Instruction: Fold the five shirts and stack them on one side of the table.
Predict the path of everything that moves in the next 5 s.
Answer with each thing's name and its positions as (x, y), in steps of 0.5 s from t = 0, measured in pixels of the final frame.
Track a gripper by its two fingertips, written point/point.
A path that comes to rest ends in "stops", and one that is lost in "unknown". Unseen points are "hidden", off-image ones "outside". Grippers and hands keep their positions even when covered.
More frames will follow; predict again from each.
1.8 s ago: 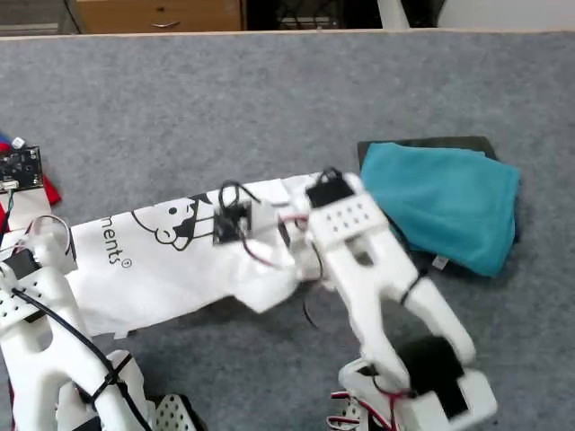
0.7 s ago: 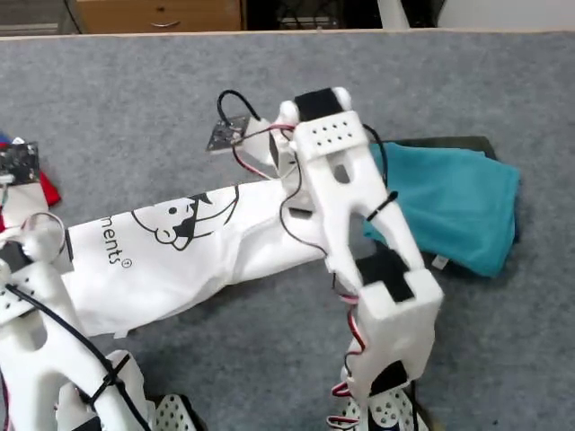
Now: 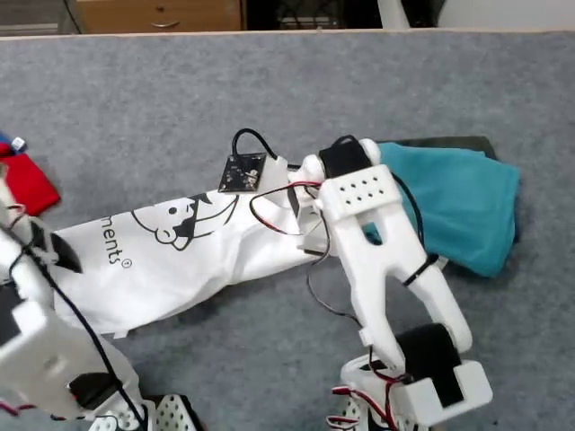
white printed T-shirt: (190, 248) (186, 249) (181, 251) (182, 251) (201, 245) (220, 239) (238, 234) stops
left gripper: (59, 289)/(81, 271) (59, 291)/(75, 278) (59, 293)/(69, 285) (72, 289)/(77, 286) (139, 264)/(144, 261) (205, 238)/(211, 237) (271, 217)/(278, 217) (246, 206)/(252, 206) (274, 220)/(288, 221) (211, 170)/(232, 164) (134, 177)/(157, 164)
right gripper: (311, 253)/(319, 244) (311, 253)/(319, 244) (311, 253)/(319, 244) (321, 245)/(329, 236) (371, 206)/(380, 196) (420, 167)/(430, 157) (460, 136)/(471, 125) (460, 136)/(471, 125) (460, 136)/(471, 125) (405, 160)/(419, 149) (307, 192)/(324, 179)

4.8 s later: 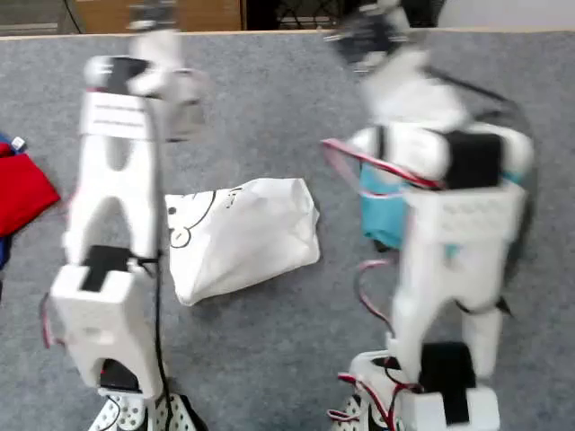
left gripper: (173, 140)/(198, 130) (75, 232)/(96, 214) (90, 285)/(111, 268) (99, 291)/(117, 277) stops
right gripper: (372, 174)/(388, 163) (210, 219)/(227, 203) (191, 204)/(210, 190) (222, 228)/(233, 216) (259, 234)/(270, 223) (258, 216)/(273, 204) (235, 211)/(251, 200) (240, 209)/(257, 198) (253, 208)/(268, 196) (254, 218)/(267, 208) (248, 236)/(258, 227)

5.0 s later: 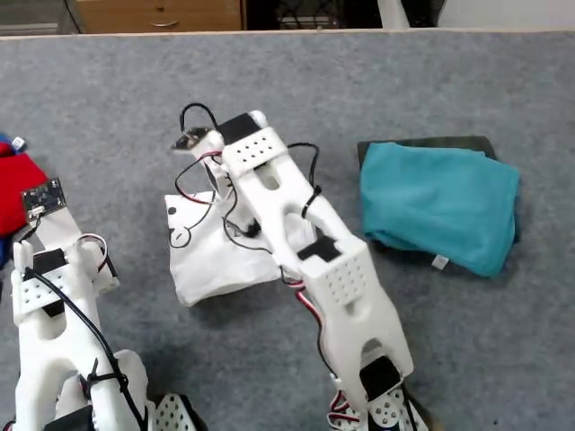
left gripper: (101, 292)/(118, 279) (101, 292)/(118, 279) (101, 292)/(118, 279) (101, 292)/(118, 279) (113, 285)/(128, 269) (159, 253)/(177, 245) (167, 255)/(182, 245) (174, 256)/(187, 245) (175, 258)/(188, 247) (166, 253)/(180, 243) (153, 256)/(167, 246)
right gripper: (248, 236)/(258, 227) (313, 281)/(322, 271) (270, 224)/(281, 215) (284, 261)/(294, 251) (304, 248)/(314, 241) (288, 191)/(302, 183) (293, 189)/(307, 181) (297, 186)/(312, 179) (308, 268)/(318, 259) (309, 254)/(325, 238) (287, 253)/(322, 236)

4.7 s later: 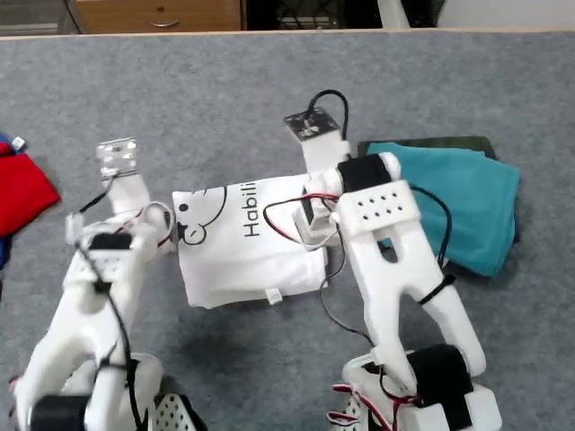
white printed T-shirt: (251, 240) (251, 240) (251, 241) (257, 231) (311, 172) (435, 172) (442, 191) stops
red T-shirt: (11, 192) (11, 192) (11, 192) (11, 192) (11, 192) (11, 192) (11, 192) (11, 194) (22, 198) (81, 214) (151, 248)
blue printed T-shirt: (2, 211) (2, 211) (2, 211) (2, 211) (2, 211) (2, 211) (2, 211) (2, 211) (8, 214) (36, 231) (83, 251)
left gripper: (159, 252)/(174, 242) (149, 258)/(162, 248) (150, 258)/(163, 248) (148, 258)/(162, 248) (142, 257)/(155, 246) (142, 257)/(155, 246) (114, 238)/(136, 217) outside outside outside (205, 283)/(217, 271)
right gripper: (307, 249)/(326, 228) (273, 256)/(320, 241) (274, 261)/(311, 250) (280, 250)/(306, 242) (328, 178)/(341, 174) (467, 178)/(480, 180) (473, 195)/(485, 197) (455, 180)/(472, 182) (438, 167)/(459, 170) (425, 163)/(446, 165) (399, 162)/(420, 163)

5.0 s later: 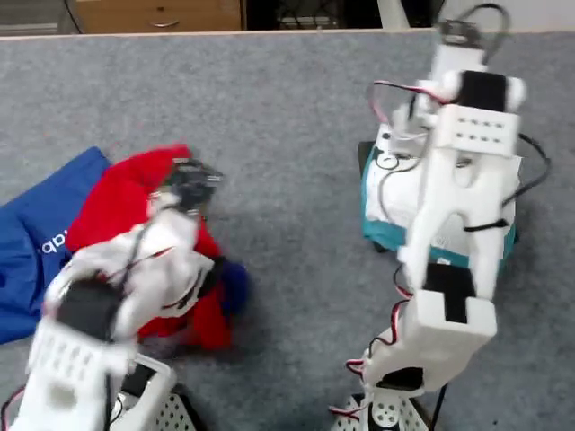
red T-shirt: (151, 248) (166, 251) (163, 251) (158, 251) (155, 250) (162, 247) (200, 234) (240, 222) (242, 224) (244, 226) (219, 237)
blue printed T-shirt: (83, 251) (65, 242) (63, 242) (55, 237) (49, 238) (47, 251) (52, 249) (55, 248) (43, 259) (31, 269) (29, 271)
left gripper: (205, 283)/(217, 271) (62, 268)/(76, 243) (22, 287)/(38, 274) outside outside outside outside (28, 236)/(38, 230) outside outside outside
right gripper: (399, 162)/(420, 163) (203, 224)/(222, 215) (171, 264)/(188, 253) (190, 238)/(209, 228) (188, 234)/(209, 223) (157, 258)/(174, 247) (228, 206)/(238, 201) (270, 189)/(281, 185) (227, 207)/(240, 200) (185, 225)/(200, 215) (134, 216)/(146, 207)

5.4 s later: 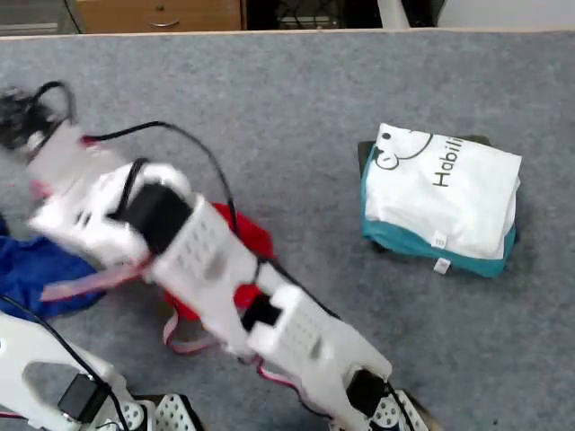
red T-shirt: (193, 247) (133, 205) (208, 216) (213, 218) (213, 218) (212, 218) (210, 212) (208, 204) (203, 183) (211, 200) (207, 211)
right gripper: (93, 204)/(102, 196) (189, 140)/(198, 135) (296, 188)/(307, 183) (251, 169)/(270, 157) (198, 143)/(219, 131) (200, 145)/(210, 138) (201, 125)/(209, 120) (201, 101)/(209, 97) (214, 73)/(223, 68) (258, 99)/(267, 94) (265, 110)/(274, 107)

